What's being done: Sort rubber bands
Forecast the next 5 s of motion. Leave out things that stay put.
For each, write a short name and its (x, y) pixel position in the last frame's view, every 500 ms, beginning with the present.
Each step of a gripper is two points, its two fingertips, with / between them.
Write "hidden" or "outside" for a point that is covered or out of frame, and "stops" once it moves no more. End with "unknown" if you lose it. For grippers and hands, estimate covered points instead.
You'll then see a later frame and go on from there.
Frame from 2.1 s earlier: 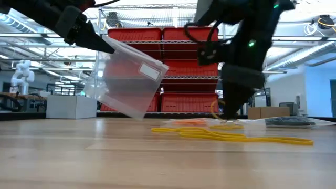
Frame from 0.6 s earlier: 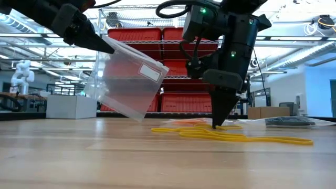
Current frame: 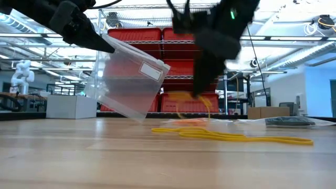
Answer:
clear plastic zip bag: (127, 78) (128, 76) (130, 75) (127, 76) (118, 77) (115, 77) (117, 78) (120, 78) (123, 78) (127, 77) (134, 72)
yellow rubber band: (190, 105) (147, 46) (135, 43) (130, 44) (128, 55) (125, 54) (126, 82) (127, 115) (125, 129) stops
robot's left gripper: (113, 51)/(113, 51) (113, 49)/(113, 49) (114, 46)/(114, 46) (115, 48)/(115, 48) (115, 48)/(115, 48) (115, 48)/(115, 48) (115, 49)/(115, 49) (115, 49)/(115, 49) (115, 49)/(115, 49) (116, 48)/(116, 48) (116, 45)/(115, 43)
robot's right gripper: (197, 100)/(197, 100) (142, 27)/(142, 27) (136, 48)/(136, 48) (134, 32)/(134, 32) (130, 47)/(130, 47) (130, 47)/(130, 47) (148, 49)/(148, 49) (127, 101)/(129, 100) (129, 48)/(133, 45) (133, 60)/(136, 56) (135, 43)/(135, 43)

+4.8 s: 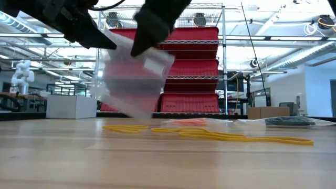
clear plastic zip bag: (132, 74) (138, 70) (137, 68) (137, 69) (137, 70) (137, 69) (129, 71) (119, 74) (114, 77) (112, 78) (114, 76)
robot's left gripper: (115, 48)/(114, 48) (122, 41)/(120, 38) (121, 40)/(121, 40) (121, 41)/(121, 40) (121, 41)/(121, 41) (122, 42)/(122, 42) (122, 42)/(122, 42) (118, 48)/(118, 48) (113, 55)/(113, 55) (114, 54)/(114, 54) (120, 54)/(120, 54)
robot's right gripper: (134, 57)/(134, 57) (140, 42)/(140, 42) (140, 41)/(140, 41) (137, 24)/(138, 24) (138, 34)/(138, 34) (137, 37)/(137, 37) (146, 53)/(146, 53) (128, 67)/(128, 67) (133, 72)/(133, 72) (118, 64)/(118, 64) (126, 71)/(126, 71)

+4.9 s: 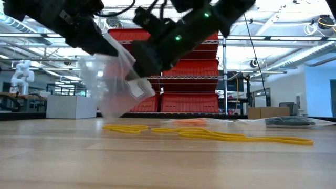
clear plastic zip bag: (114, 77) (112, 69) (121, 71) (131, 77) (131, 79) (131, 80) (131, 80) (130, 80) (130, 80) (130, 76) (130, 73)
yellow rubber band: (195, 132) (195, 132) (195, 132) (195, 132) (195, 132) (195, 131) (195, 130) (196, 131) (195, 132) (167, 108) (128, 63)
robot's left gripper: (117, 52)/(117, 52) (133, 55)/(133, 55) (128, 51)/(128, 51) (122, 53)/(122, 53) (120, 54)/(120, 54) stops
robot's right gripper: (127, 77)/(127, 77) (128, 75)/(130, 75) (123, 61)/(130, 64) (142, 22)/(149, 29) (171, 77)/(175, 83) (183, 128)/(188, 125) (185, 131)/(188, 128) (188, 129)/(191, 126) (186, 137)/(187, 135) (171, 121)/(171, 121) (127, 27)/(127, 27)

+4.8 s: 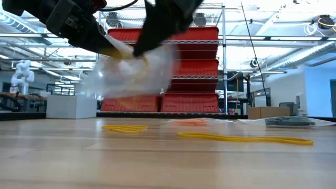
clear plastic zip bag: (130, 70) (129, 76) (129, 82) (129, 82) (129, 82) (125, 84) (119, 85) (125, 83) (126, 83) (125, 84) (122, 85)
yellow rubber band: (127, 72) (130, 48) (133, 24) (137, 26) (140, 36) (140, 48) (140, 60) (148, 78) (148, 111) (144, 130) (144, 130)
robot's left gripper: (120, 56)/(120, 56) (120, 56)/(120, 56) (121, 53)/(121, 53) (120, 53)/(120, 53) (120, 53)/(120, 53) (120, 53)/(120, 53) (121, 53)/(121, 53) (121, 53)/(121, 53) (120, 54)/(120, 54) (119, 58)/(119, 58) (116, 62)/(116, 62)
robot's right gripper: (138, 61)/(138, 61) (131, 11)/(131, 11) (137, 10)/(137, 10) (137, 8)/(137, 8) (142, 20)/(142, 20) (139, 47)/(139, 47) (134, 61)/(135, 61) (137, 40)/(142, 42) (159, 27)/(162, 29) (158, 85)/(162, 89) (147, 120)/(153, 120)

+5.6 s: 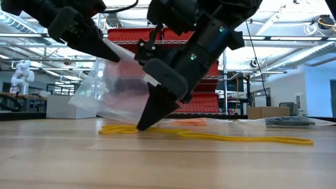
clear plastic zip bag: (119, 87) (128, 81) (132, 79) (133, 79) (135, 78) (138, 77) (136, 77) (134, 77) (131, 76) (130, 76) (135, 79)
yellow rubber band: (144, 131) (157, 95) (166, 54) (164, 46) (158, 46) (153, 47) (151, 49) (150, 52) (150, 55) stops
robot's left gripper: (117, 60)/(117, 60) (121, 54)/(121, 54) (122, 52)/(122, 52) (122, 49)/(122, 49) (127, 47)/(127, 47) stops
robot's right gripper: (146, 141)/(146, 141) (150, 87)/(150, 87) (164, 27)/(164, 27) (161, 22)/(161, 22) (156, 23)/(156, 23) (143, 40)/(143, 40) (142, 35)/(142, 35) (142, 44)/(142, 44) (141, 53)/(141, 53) (134, 58)/(134, 58) (134, 46)/(137, 47)

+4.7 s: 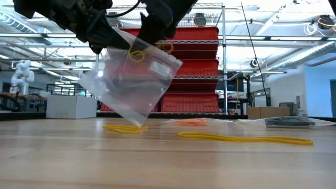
clear plastic zip bag: (131, 77) (138, 80) (141, 78) (142, 77) (143, 72) (144, 56) (147, 53) (150, 57) (149, 62) (149, 66) (150, 70)
yellow rubber band: (148, 53) (153, 55) (156, 53) (157, 51) (158, 45) (156, 30) (156, 27) (156, 30) (153, 42) (152, 55) (151, 69)
robot's left gripper: (128, 48)/(128, 48) (128, 52)/(128, 52) (131, 50)/(131, 50) (131, 49)/(131, 49) (133, 46)/(133, 46) (134, 33)/(134, 33) (129, 28)/(129, 28) (130, 30)/(130, 30) (129, 36)/(129, 36) (139, 41)/(139, 41) (136, 41)/(136, 41)
robot's right gripper: (133, 54)/(134, 54) (136, 40)/(139, 42) (175, 13)/(175, 17) (202, 52)/(203, 55) (184, 55)/(185, 57) (174, 28)/(174, 28) (188, 18)/(188, 18) (189, 28)/(189, 28) (188, 38)/(188, 38) (181, 43)/(181, 43) (199, 42)/(199, 42)

